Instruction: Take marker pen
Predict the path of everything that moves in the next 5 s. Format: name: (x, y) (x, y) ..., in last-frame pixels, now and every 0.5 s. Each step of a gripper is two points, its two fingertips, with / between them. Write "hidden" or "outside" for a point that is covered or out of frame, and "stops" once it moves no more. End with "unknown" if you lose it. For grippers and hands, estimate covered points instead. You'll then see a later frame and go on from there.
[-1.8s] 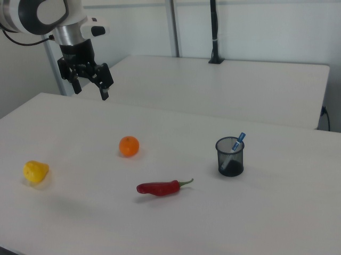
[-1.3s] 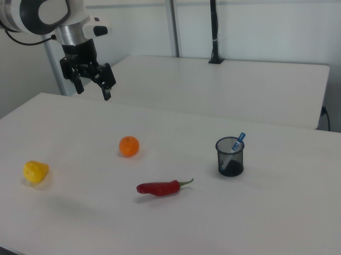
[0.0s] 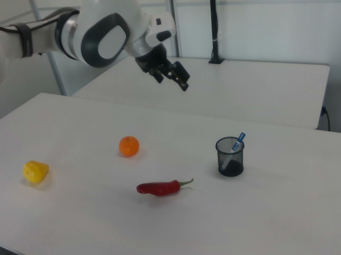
gripper: (185, 88)/(162, 81) (211, 94)/(188, 87) (226, 107)/(205, 99) (240, 120)/(221, 111) (246, 125)/(229, 118) (248, 131)/(232, 124) (248, 135)/(233, 129) (248, 139)/(233, 132) (248, 141)/(234, 134) (251, 139)/(238, 133) (250, 139)/(240, 135)

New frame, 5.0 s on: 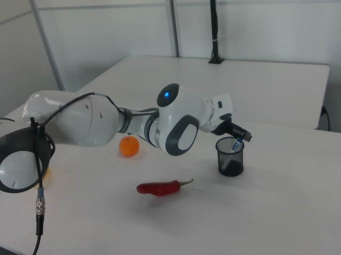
blue and white marker pen: (233, 151) (235, 145) (237, 138) (227, 125) (207, 107) (177, 102) (135, 110) (102, 119) (93, 132) (84, 145) (88, 155)
gripper: (250, 139)/(240, 135) (248, 138)/(244, 136) (249, 130)/(245, 128) (253, 102)/(248, 100) (235, 83)/(231, 80) (200, 81)/(196, 79) (151, 96)/(147, 93) (118, 109)/(114, 107) (102, 123)/(98, 122) (103, 133)/(99, 132) (106, 142)/(102, 141)

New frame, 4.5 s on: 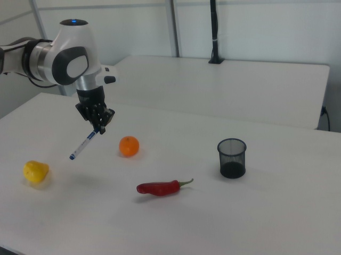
blue and white marker pen: (84, 145) (88, 155) (91, 162) (92, 167) (93, 171) stops
gripper: (103, 133)/(99, 132) (106, 142)/(102, 141) (109, 150)/(105, 149) (107, 154)/(104, 153) (107, 157)/(104, 156) (112, 159)/(99, 154) (114, 156)/(96, 150) (114, 141)/(96, 133) (102, 125)/(86, 117) (96, 107)/(79, 99) (108, 101)/(87, 94)

